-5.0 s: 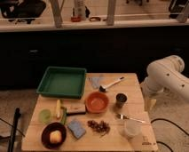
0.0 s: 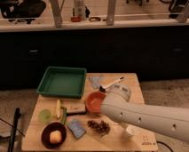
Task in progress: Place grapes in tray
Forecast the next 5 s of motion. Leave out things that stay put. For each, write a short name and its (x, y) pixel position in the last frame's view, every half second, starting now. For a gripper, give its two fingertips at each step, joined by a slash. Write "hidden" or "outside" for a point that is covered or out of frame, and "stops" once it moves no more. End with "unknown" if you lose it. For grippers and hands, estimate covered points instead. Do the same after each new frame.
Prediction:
bunch of purple grapes: (99, 127) (99, 127) (99, 127) (99, 127) (99, 127) (99, 127) (99, 127) (99, 127) (99, 129) (99, 130) (98, 132)
robot's right gripper: (125, 127)/(105, 112) (124, 127)/(103, 113) (123, 126)/(101, 117) (122, 128)/(99, 119) (116, 131)/(95, 120) (115, 135)/(96, 121) (112, 140)/(94, 124) (112, 142)/(97, 124) (110, 141)/(97, 122) (104, 137)/(98, 129) (101, 133)/(100, 132)

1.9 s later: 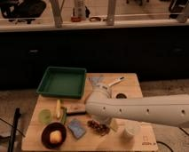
bunch of purple grapes: (99, 127) (99, 127) (99, 127) (99, 127) (99, 129) (99, 130) (98, 132) (98, 129) (98, 125) (97, 122) (97, 118)
robot's right gripper: (116, 131)/(94, 120) (115, 135)/(96, 120) (113, 139)/(94, 124) (112, 142)/(97, 124) (111, 141)/(97, 122) (104, 137)/(98, 127) (101, 134)/(100, 132) (102, 130)/(101, 129) (101, 123)/(100, 122) (99, 117)/(98, 116) (99, 114)/(98, 113)

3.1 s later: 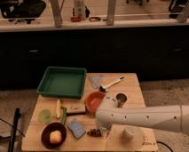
bunch of purple grapes: (98, 132) (98, 128) (97, 124) (97, 121) (97, 117) (96, 113) (96, 110) (95, 106) (95, 102) (94, 99) (94, 95)
robot's right gripper: (101, 133)/(100, 132) (101, 129)/(100, 128) (101, 122)/(100, 121) (99, 116)/(98, 116) (99, 113)/(98, 112) (98, 110)/(97, 109) (97, 107)/(96, 106) (97, 104)/(96, 104) (95, 101)/(94, 101) (95, 99)/(94, 98) (94, 94)/(93, 93)

